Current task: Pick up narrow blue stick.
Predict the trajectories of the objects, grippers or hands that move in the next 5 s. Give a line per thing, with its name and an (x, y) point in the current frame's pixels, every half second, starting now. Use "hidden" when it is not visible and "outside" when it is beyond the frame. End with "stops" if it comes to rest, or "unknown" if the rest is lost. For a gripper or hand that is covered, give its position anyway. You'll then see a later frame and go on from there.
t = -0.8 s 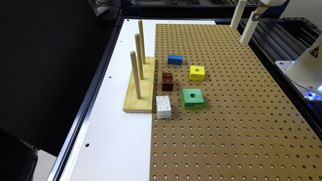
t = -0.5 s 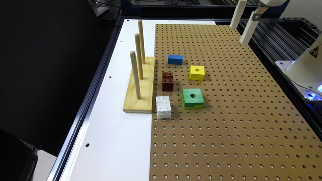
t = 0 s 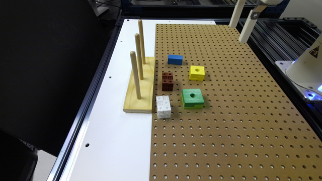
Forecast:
gripper: (237, 31) (233, 28) (224, 28) (212, 25) (208, 25) (198, 20) (193, 21) (193, 19) (193, 19) (188, 30) (187, 35)

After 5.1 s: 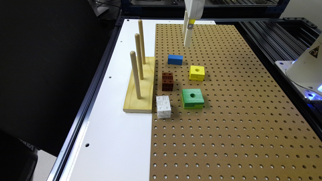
gripper: (187, 37) (186, 43) (184, 49) (183, 48) (181, 56) (179, 57) (177, 61) (174, 60) stops

